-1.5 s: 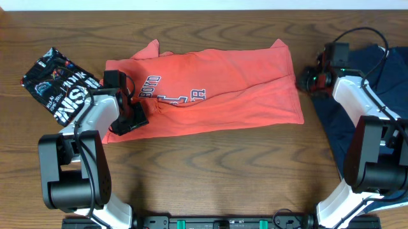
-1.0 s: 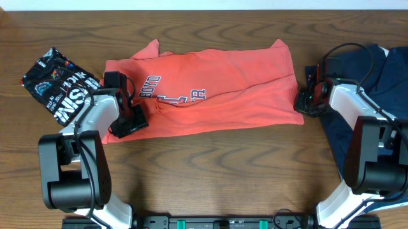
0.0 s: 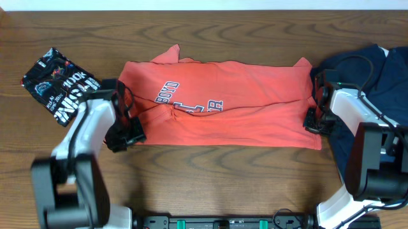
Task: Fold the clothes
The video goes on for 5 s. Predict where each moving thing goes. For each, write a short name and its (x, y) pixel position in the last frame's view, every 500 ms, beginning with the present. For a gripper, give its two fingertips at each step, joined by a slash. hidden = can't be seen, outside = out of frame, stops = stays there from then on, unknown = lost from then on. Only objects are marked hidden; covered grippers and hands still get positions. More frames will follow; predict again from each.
red T-shirt: (215, 104) (215, 104) (215, 104) (215, 104) (214, 102) (214, 103) (215, 104) (215, 104) (214, 104) (215, 112) (213, 119)
robot's left gripper: (127, 146)/(142, 139) (116, 72)/(140, 64) (155, 42)/(176, 41) (168, 54)/(178, 54) (157, 39)/(158, 39) (148, 47)/(148, 47) (148, 58)/(149, 57) (148, 58)/(149, 58) (142, 61)/(143, 61) (132, 77)/(132, 77) (125, 102)/(126, 102)
robot's right gripper: (317, 133)/(321, 134) (308, 90)/(325, 95) (303, 91)/(320, 96) (299, 91)/(315, 96) (299, 81)/(313, 85) (300, 57)/(312, 60) (301, 49)/(314, 54) (301, 55)/(311, 59) (309, 62)/(309, 62) (317, 72)/(317, 72) (324, 100)/(324, 100)

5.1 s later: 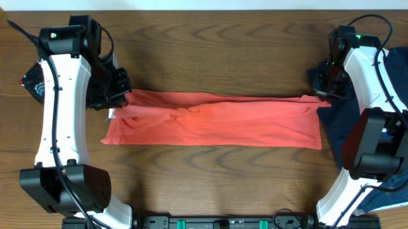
robot's left gripper: (125, 106)/(126, 106) (125, 107)/(126, 107) (125, 107)/(126, 107) (126, 125)/(127, 125) (128, 142)/(129, 142) (136, 94)/(138, 94) (128, 112)/(146, 106) (126, 115)/(145, 109) (126, 116)/(145, 110) (126, 117)/(145, 111) (126, 120)/(145, 114)
robot's right gripper: (325, 103)/(325, 103) (325, 111)/(327, 112) (326, 112)/(329, 112) (310, 124)/(311, 124) (309, 125)/(311, 126) (309, 125)/(311, 126) (311, 122)/(317, 123) (318, 120)/(328, 123) (306, 122)/(323, 127) (302, 125)/(311, 127) (309, 126)/(309, 126)

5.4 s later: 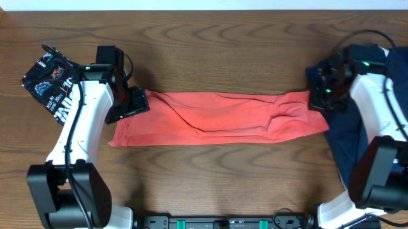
red T-shirt: (215, 118) (195, 118) (192, 118) (190, 118) (190, 118) (190, 118) (190, 118) (191, 118) (183, 119) (158, 112) (176, 114)
robot's left gripper: (121, 116)/(144, 109) (121, 117)/(144, 109) (121, 117)/(144, 109) (121, 117)/(144, 109) (111, 119)/(142, 110) (113, 116)/(140, 110) (122, 119)/(148, 112) (132, 117)/(139, 115) (126, 120)/(127, 119) (100, 97)/(101, 97) (168, 96)/(169, 96)
robot's right gripper: (307, 107)/(307, 107) (250, 109)/(250, 109) (228, 112)/(228, 112) (206, 113)/(223, 111) (244, 113)/(266, 113) (263, 110)/(287, 113) (264, 111)/(287, 114) (265, 112)/(288, 115) (270, 112)/(294, 115) (294, 109)/(318, 115) (295, 110)/(319, 116)

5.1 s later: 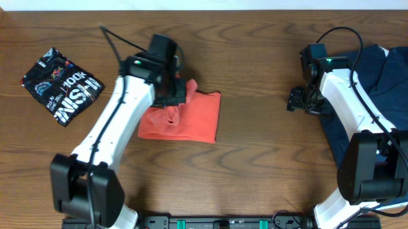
red T-shirt: (182, 115) (185, 115) (187, 115) (188, 116) (189, 117) (191, 118) (194, 119) (198, 121) (202, 116) stops
robot's left gripper: (176, 99)/(176, 99) (194, 104)/(196, 104) (167, 84)/(181, 82) (139, 85)/(152, 79) (157, 99)/(170, 94) (157, 116)/(170, 111) (153, 131)/(167, 125) (153, 112)/(168, 106) (159, 131)/(172, 126) (159, 138)/(169, 133) (155, 91)/(179, 86)
robot's right gripper: (295, 110)/(319, 116) (293, 110)/(318, 115) (250, 95)/(270, 96) (189, 116)/(204, 107) (186, 132)/(201, 124) (231, 120)/(249, 117) (238, 102)/(257, 101) (213, 109)/(220, 105) (221, 87)/(221, 87) (230, 95)/(239, 92) (245, 93)/(259, 92)

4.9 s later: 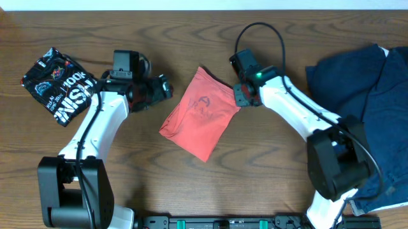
red T-shirt: (203, 114) (203, 114) (203, 114) (193, 109) (122, 89) (64, 75) (63, 88) stops
robot's left gripper: (151, 96)/(174, 88) (171, 87)/(192, 86) (195, 99)/(205, 99) (183, 92)/(184, 92) (87, 62)/(88, 61) (40, 64)/(45, 60) (10, 86)/(32, 64) (82, 68)/(106, 54) (140, 130)/(167, 122) (125, 141)/(156, 133) (102, 154)/(139, 152)
robot's right gripper: (244, 96)/(254, 95) (254, 93)/(274, 92) (257, 96)/(277, 95) (261, 96)/(281, 96) (277, 93)/(297, 95) (277, 93)/(297, 95) (277, 93)/(298, 95) (262, 79)/(291, 84) (274, 90)/(304, 98) (291, 110)/(323, 120) (313, 127)/(348, 137)

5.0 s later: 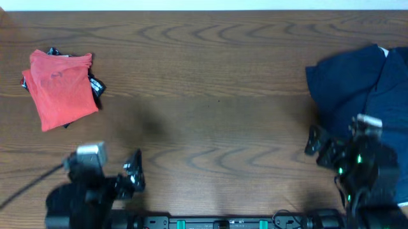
robot's left gripper: (102, 154)/(139, 152) (97, 161)/(135, 160) (97, 161)/(135, 160) (97, 161)/(135, 160) (97, 161)/(135, 160) (97, 161)/(135, 160) (97, 161)/(135, 160) (93, 166)/(131, 162) (101, 142)/(135, 136) (106, 132)/(138, 127) (106, 132)/(138, 127)
robot's right gripper: (313, 127)/(348, 137) (312, 154)/(347, 166) (312, 157)/(347, 169) (302, 138)/(339, 137) (293, 129)/(329, 126) stops

